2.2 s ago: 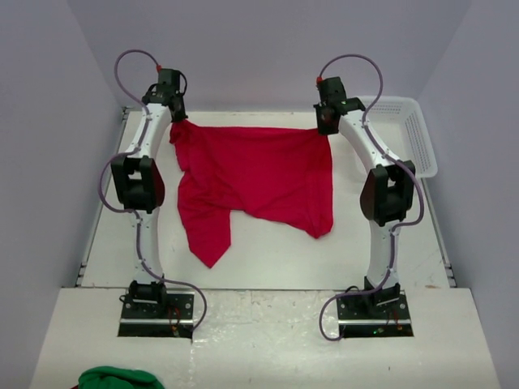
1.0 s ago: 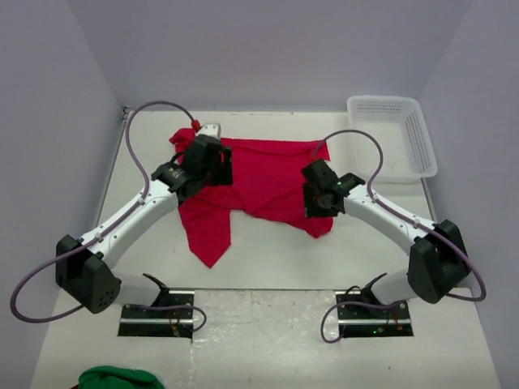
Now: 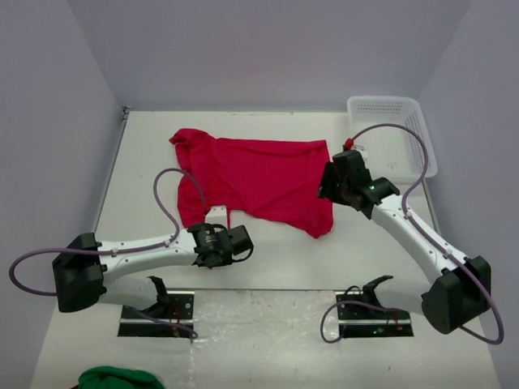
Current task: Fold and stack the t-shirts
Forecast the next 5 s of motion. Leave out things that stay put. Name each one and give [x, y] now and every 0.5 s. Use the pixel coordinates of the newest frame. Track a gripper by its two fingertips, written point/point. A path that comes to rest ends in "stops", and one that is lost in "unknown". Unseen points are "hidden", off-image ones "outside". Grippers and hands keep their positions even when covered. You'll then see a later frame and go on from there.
robot's left gripper: [212, 257]/[222, 256] [201, 261]/[211, 259] [201, 265]/[212, 263] [212, 263]/[212, 263] [209, 254]/[209, 254] [208, 251]/[208, 251] [208, 249]/[208, 249] [208, 248]/[208, 248] stops
robot's right gripper: [319, 192]/[337, 196] [321, 189]/[339, 192] [323, 186]/[342, 189] [321, 200]/[338, 204] [308, 231]/[326, 234] [315, 229]/[331, 232] [318, 224]/[332, 227] [320, 228]/[334, 232] [323, 231]/[331, 234] [326, 229]/[330, 231] [325, 229]/[325, 229]

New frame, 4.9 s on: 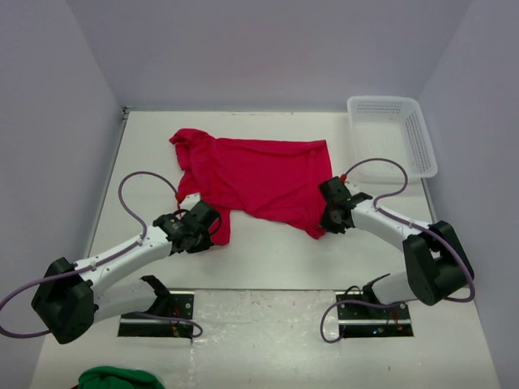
red t-shirt: [247, 186] [244, 180] [242, 174] [252, 171] [242, 166] [316, 193] [366, 209] [362, 210] stops
robot's left gripper: [205, 245]/[205, 245] [205, 223]/[205, 223] [149, 152]/[149, 152] [106, 116]/[106, 116] [70, 94]/[70, 94] outside [203, 123]/[203, 123] [267, 217]/[282, 226] [319, 247]/[332, 260] [337, 260]/[348, 271] [333, 263]/[344, 272]
robot's right gripper: [325, 229]/[325, 229] [330, 204]/[330, 204] [380, 147]/[380, 147] [419, 134]/[419, 134] [440, 124]/[440, 124] [434, 128]/[434, 128] [415, 129]/[415, 129] [407, 129]/[407, 129] [403, 130]/[403, 130] stops

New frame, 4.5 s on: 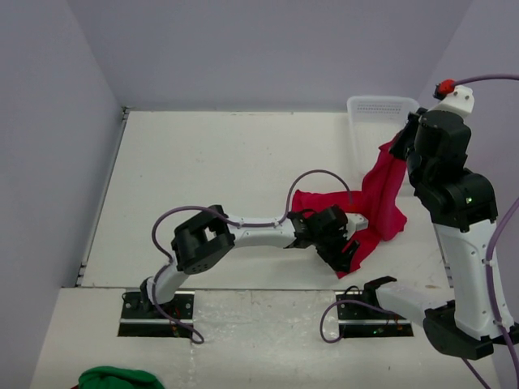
red t-shirt: [358, 211] [359, 211] [359, 211] [356, 209] [319, 212] [262, 205] [243, 197] [244, 184] [243, 193] [224, 190] [210, 192]
robot's left gripper: [337, 260]/[348, 271] [333, 263]/[344, 272] [347, 267]/[351, 269] [335, 261]/[335, 261] [281, 179]/[281, 179] [181, 162]/[181, 162] [131, 146]/[131, 146] [81, 141]/[81, 141] [73, 125]/[73, 125] [58, 106]/[58, 106] [32, 116]/[32, 116]
robot's right gripper: [403, 131]/[403, 131] [401, 134]/[401, 134] [403, 135]/[403, 135] [401, 136]/[401, 136] [368, 143]/[368, 143] [342, 141]/[342, 141] [370, 133]/[370, 133] [404, 128]/[404, 128] [429, 126]/[429, 126] [425, 115]/[425, 115] [448, 117]/[448, 117]

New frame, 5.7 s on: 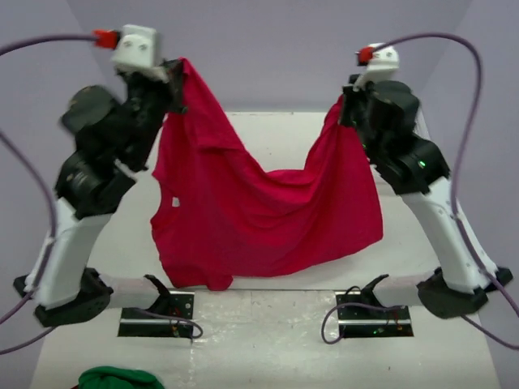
red t-shirt: [259, 203] [253, 174] [247, 129] [238, 165] [240, 185] [249, 192] stops
robot's left gripper: [181, 59]/[181, 59] [209, 93]/[209, 93] [175, 59]/[175, 59] [101, 53]/[101, 53] [199, 69]/[199, 69] [184, 110]/[184, 110] [179, 114]/[179, 114] [166, 114]/[191, 114] [188, 105]/[192, 105] [203, 161]/[203, 161] [204, 167]/[204, 167]
robot's right gripper: [346, 92]/[346, 92] [326, 96]/[326, 96] [352, 83]/[352, 83] [379, 81]/[379, 81] [334, 87]/[334, 87] [316, 128]/[316, 128] [314, 120]/[314, 120] [312, 123]/[333, 116] [309, 132]/[331, 127] [317, 173]/[317, 173] [310, 194]/[310, 194]

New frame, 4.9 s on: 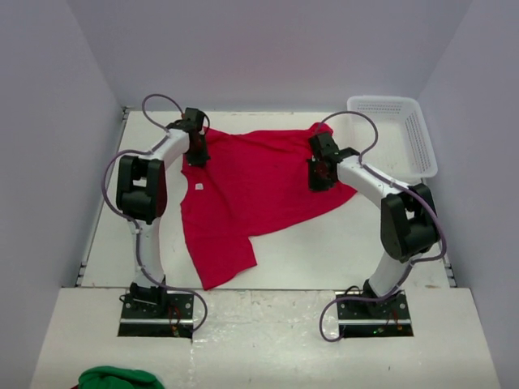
red t-shirt: [251, 191] [248, 191] [244, 191] [239, 193] [239, 193] [239, 193] [240, 193] [239, 191] [237, 187] [233, 183] [228, 182]
robot's left gripper: [203, 167]/[203, 167] [203, 165]/[203, 165] [189, 161]/[189, 161] [179, 158]/[179, 158] [173, 147]/[173, 147] [191, 185]/[191, 185] [201, 205]/[201, 205] [201, 213]/[201, 213] [188, 198]/[188, 198] [170, 195]/[170, 195] [171, 190]/[171, 190]
robot's right gripper: [313, 191]/[313, 191] [299, 198]/[299, 198] [291, 205]/[291, 205] [285, 217]/[285, 217] [290, 212]/[294, 212] [297, 201]/[319, 201] [308, 209]/[308, 209] [305, 205]/[305, 205] [305, 202]/[305, 202] [310, 205]/[319, 206] [313, 229]/[326, 231]

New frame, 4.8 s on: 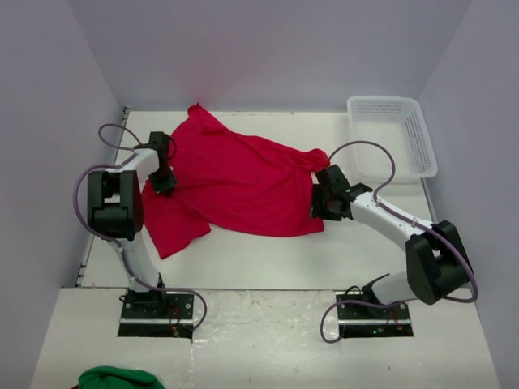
robot's left gripper: [168, 195]/[168, 195] [177, 185]/[177, 185] [177, 186]/[177, 186] [182, 196]/[182, 196] stops
robot's right gripper: [312, 216]/[324, 217] [312, 229]/[324, 231] [310, 226]/[320, 228] [311, 208]/[311, 208] [296, 180]/[296, 180] [294, 184]/[303, 184] [305, 204]/[314, 204] [297, 199]/[310, 200] [296, 202]/[308, 204] [302, 206]/[307, 207] [305, 207]/[306, 207]

